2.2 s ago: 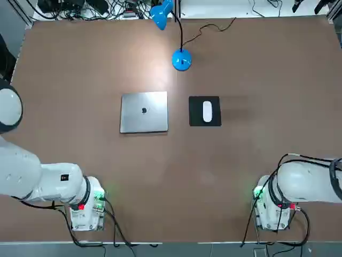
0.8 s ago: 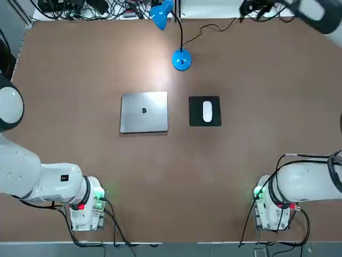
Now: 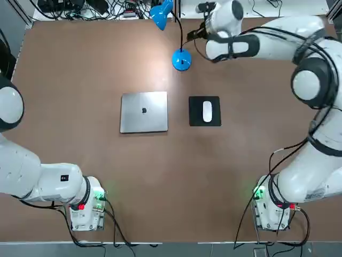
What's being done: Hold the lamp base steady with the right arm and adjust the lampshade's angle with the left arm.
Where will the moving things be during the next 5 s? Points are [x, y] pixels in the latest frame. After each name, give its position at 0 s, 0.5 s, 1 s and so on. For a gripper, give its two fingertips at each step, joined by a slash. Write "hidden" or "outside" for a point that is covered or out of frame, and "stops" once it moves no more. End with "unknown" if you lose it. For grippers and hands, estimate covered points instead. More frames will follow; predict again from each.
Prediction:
right gripper: [188, 35]/[188, 40] [178, 42]/[180, 47] [178, 45]/[180, 49] [178, 48]/[180, 52] stops

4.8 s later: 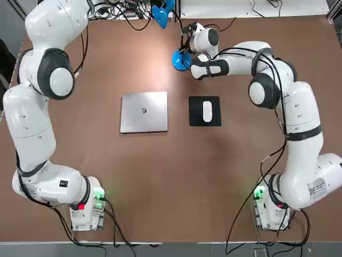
left gripper: [165, 8]/[158, 1] [168, 12]/[162, 2] [169, 13]/[164, 2] [170, 14]/[165, 2] [172, 15]/[166, 2] [173, 16]/[167, 2] [174, 16]/[168, 3] [174, 15]/[168, 3] [174, 13]/[168, 3] [174, 11]/[168, 3] [174, 9]/[168, 3]

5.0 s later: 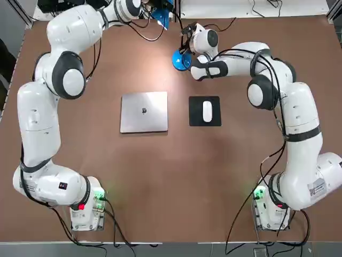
left gripper: [174, 9]/[168, 3] [174, 7]/[167, 3] [174, 5]/[166, 3] [174, 4]/[165, 3] [174, 3]/[165, 2] [174, 2]/[165, 2] [175, 2]/[165, 2] [175, 3]/[164, 2] [175, 5]/[163, 3] [173, 3]/[160, 4] outside

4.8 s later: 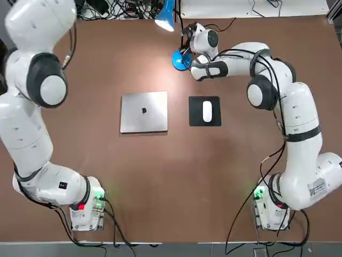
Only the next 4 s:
right gripper: [180, 50]/[181, 54] [180, 50]/[181, 54] [179, 49]/[181, 53] [177, 49]/[180, 53] [178, 49]/[181, 53] [181, 49]/[183, 53] [206, 38]/[208, 45] [237, 29]/[244, 36] [277, 23]/[295, 28]

